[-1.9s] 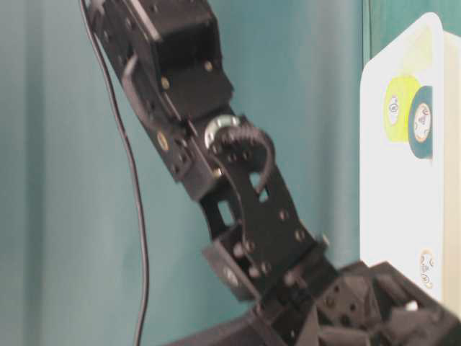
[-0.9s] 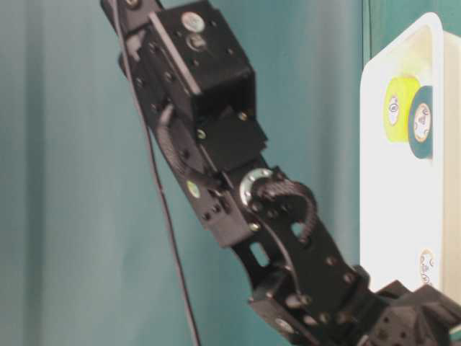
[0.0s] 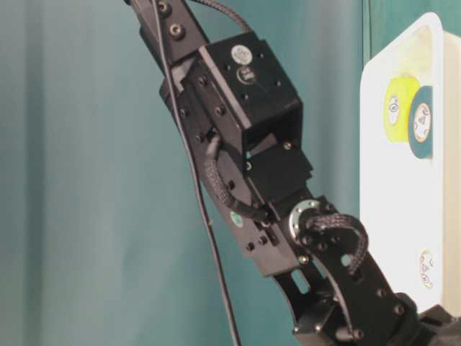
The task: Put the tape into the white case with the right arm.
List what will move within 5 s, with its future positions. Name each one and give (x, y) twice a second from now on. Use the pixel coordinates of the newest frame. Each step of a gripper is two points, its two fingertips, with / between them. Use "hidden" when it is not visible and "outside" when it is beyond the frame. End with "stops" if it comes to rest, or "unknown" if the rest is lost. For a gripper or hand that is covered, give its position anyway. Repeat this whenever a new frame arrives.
black tape roll: hidden hidden hidden hidden (366, 345) (350, 337) (358, 306) (366, 276) (380, 247) (406, 235) (406, 233)
robot's right gripper: outside outside outside outside outside (325, 316)/(323, 311) (333, 268)/(331, 264) (346, 250)/(344, 246) (350, 251)/(342, 236) (360, 262)/(341, 228) (348, 185)/(330, 162)

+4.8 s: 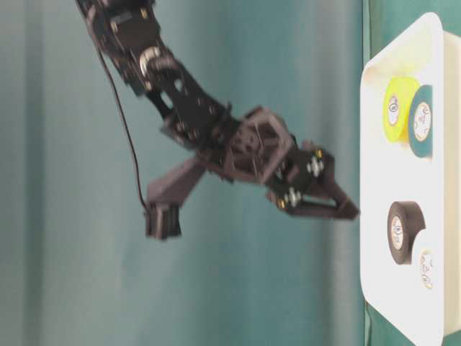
robot's right gripper: (349, 220)/(330, 192) (353, 107)/(334, 96) outside outside outside outside outside outside outside outside outside

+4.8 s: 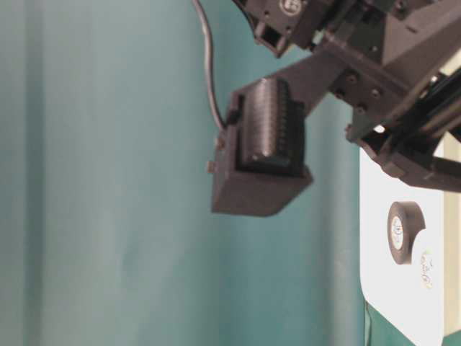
black tape roll: (406, 233) (406, 233) (406, 233) (406, 233) (406, 233) (406, 233) (406, 233) (405, 239) (404, 245) stops
red tape roll: hidden hidden hidden hidden (460, 209) (410, 191) (360, 173) (380, 174) (401, 176) (410, 175) (411, 174)
robot's right gripper: outside outside outside outside outside (387, 191)/(383, 189) (341, 170)/(338, 167) (339, 161)/(336, 158) (354, 169)/(332, 151) (355, 123)/(332, 109) (352, 24)/(329, 22)

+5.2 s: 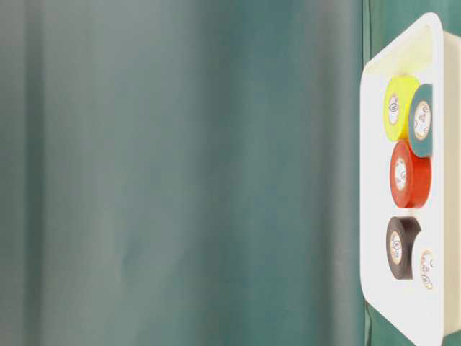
robot's right gripper: outside outside outside outside outside outside/(448, 109) outside outside outside outside outside

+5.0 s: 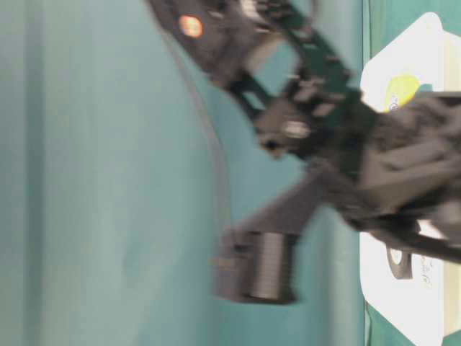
blue tape roll: hidden (433, 262) (403, 229) (392, 198) (396, 194) (422, 190) stops
robot's right gripper: outside (451, 267)/(441, 264) (396, 238)/(390, 235) (400, 197)/(395, 194) (397, 192)/(392, 189) (414, 196)/(384, 179) (371, 102)/(351, 97) outside/(350, 3) outside outside outside

